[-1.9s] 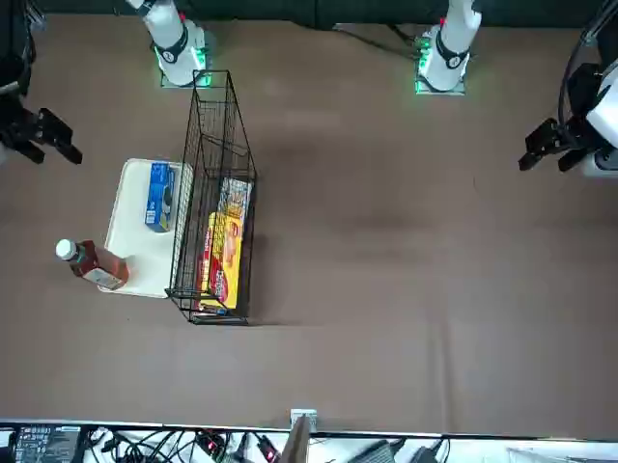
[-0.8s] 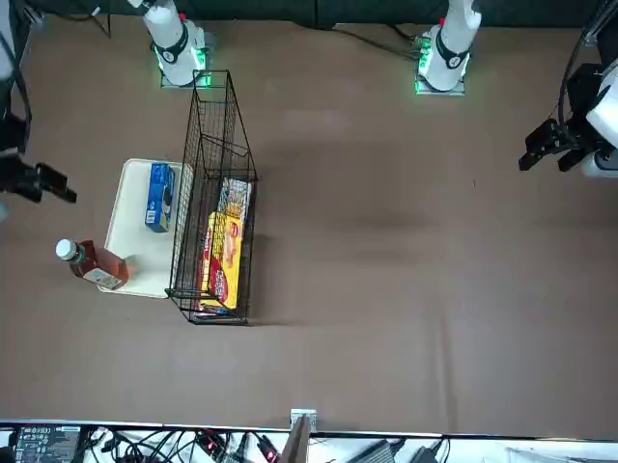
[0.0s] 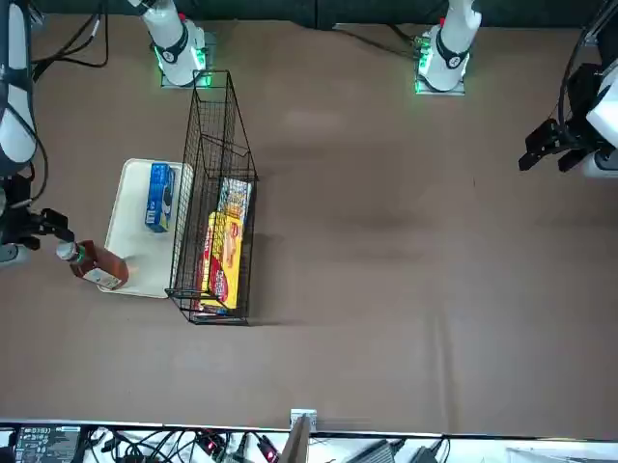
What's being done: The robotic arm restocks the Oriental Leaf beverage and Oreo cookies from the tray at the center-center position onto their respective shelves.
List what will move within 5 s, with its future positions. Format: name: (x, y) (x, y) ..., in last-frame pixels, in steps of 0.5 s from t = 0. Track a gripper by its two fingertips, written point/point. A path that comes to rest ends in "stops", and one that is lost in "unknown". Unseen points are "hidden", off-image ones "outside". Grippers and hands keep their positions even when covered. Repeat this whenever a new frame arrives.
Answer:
bottle of amber tea with white cap: (96, 265) (96, 265) (96, 265) (96, 265) (96, 265) (96, 265) (100, 265) (110, 256) (115, 228) (120, 199) (125, 171)
left gripper: (72, 238)/(38, 246) (81, 242)/(51, 253) (89, 246)/(63, 259) (91, 246)/(68, 260) (91, 245)/(71, 260) (88, 246)/(74, 258) (90, 247)/(79, 258) (96, 237)/(83, 248) (95, 207)/(82, 217) (94, 179)/(83, 189) (93, 151)/(83, 161)

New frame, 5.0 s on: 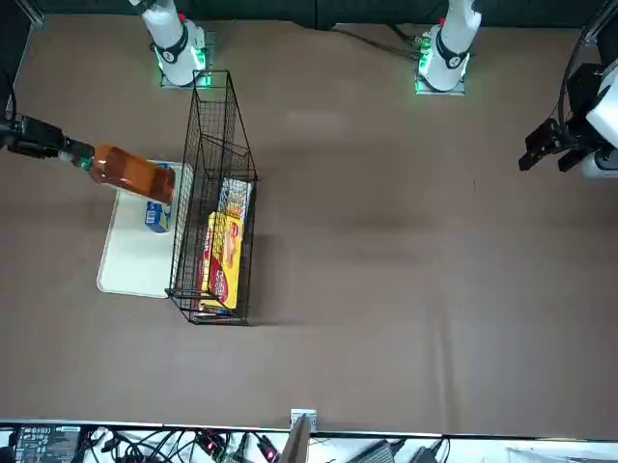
bottle of amber tea with white cap: (125, 171) (143, 169) (161, 167) (176, 168) (190, 171) (202, 176) (209, 179) stops
left gripper: (93, 151)/(83, 161) (111, 151)/(103, 160) (130, 150)/(124, 159) (146, 151)/(141, 161) (161, 152)/(156, 163) (174, 159)/(171, 168) (182, 160)/(178, 170) (184, 158)/(179, 171) (175, 157)/(168, 170) (145, 156)/(133, 167) (130, 170)/(112, 177)

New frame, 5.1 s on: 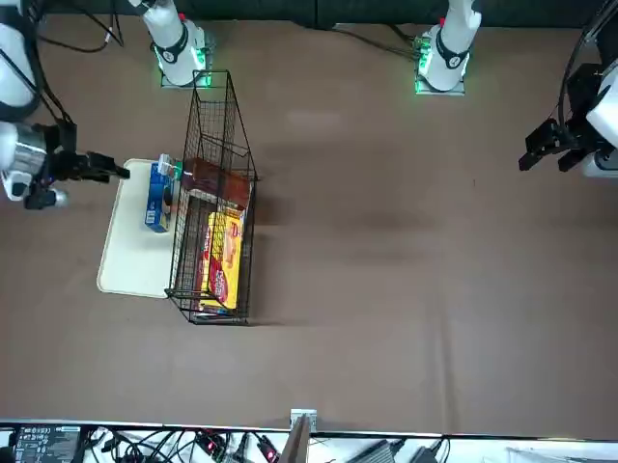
blue Oreo box: (160, 197) (160, 197) (160, 197) (161, 197) (162, 197) (156, 195) (130, 187) (94, 164) (79, 140) (126, 125) (168, 137)
left gripper: (129, 174)/(110, 179) (153, 192)/(135, 196) (162, 195)/(146, 199) (173, 198)/(155, 200) (176, 200)/(160, 200) (169, 198)/(153, 198) (145, 190)/(128, 189) (113, 170)/(94, 167) (98, 150)/(79, 144) (144, 136)/(125, 130) (184, 147)/(167, 143)

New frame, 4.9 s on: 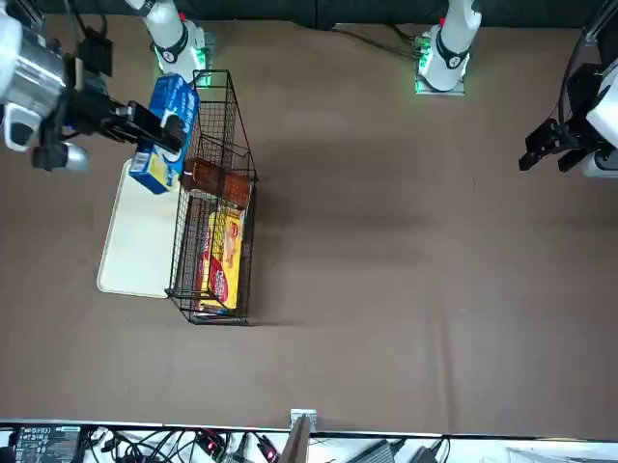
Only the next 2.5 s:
blue Oreo box: (164, 134) (185, 154) (200, 174) (207, 181) stops
left gripper: (181, 145)/(163, 140) (198, 158)/(181, 156) (204, 164)/(185, 169) (190, 165)/(165, 171) (146, 161)/(111, 165) (113, 154)/(73, 161)

